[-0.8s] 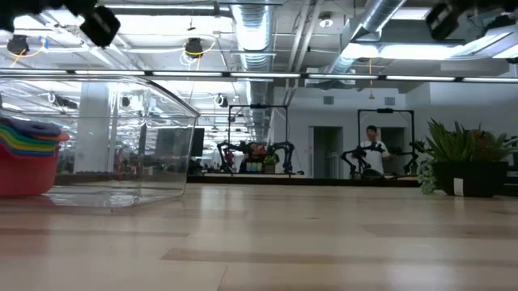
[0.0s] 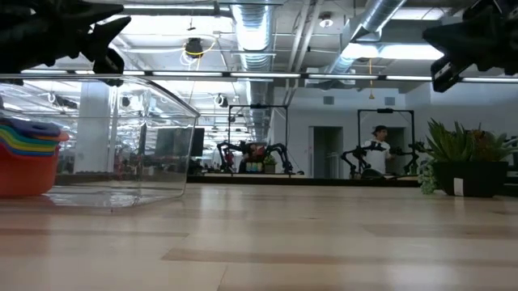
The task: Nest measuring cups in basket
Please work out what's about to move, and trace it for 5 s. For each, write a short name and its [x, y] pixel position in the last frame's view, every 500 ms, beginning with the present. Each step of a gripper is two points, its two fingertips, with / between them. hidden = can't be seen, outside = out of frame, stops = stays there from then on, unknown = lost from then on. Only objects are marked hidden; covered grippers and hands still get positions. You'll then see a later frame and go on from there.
robot's left gripper: [128, 17]/[122, 9] [128, 52]/[123, 45] [63, 50]/[51, 42] [136, 88]/[132, 84] [143, 99]/[141, 96] stops
robot's right gripper: [427, 28]/[424, 31] [420, 58]/[418, 60] [423, 66]/[420, 68] stops

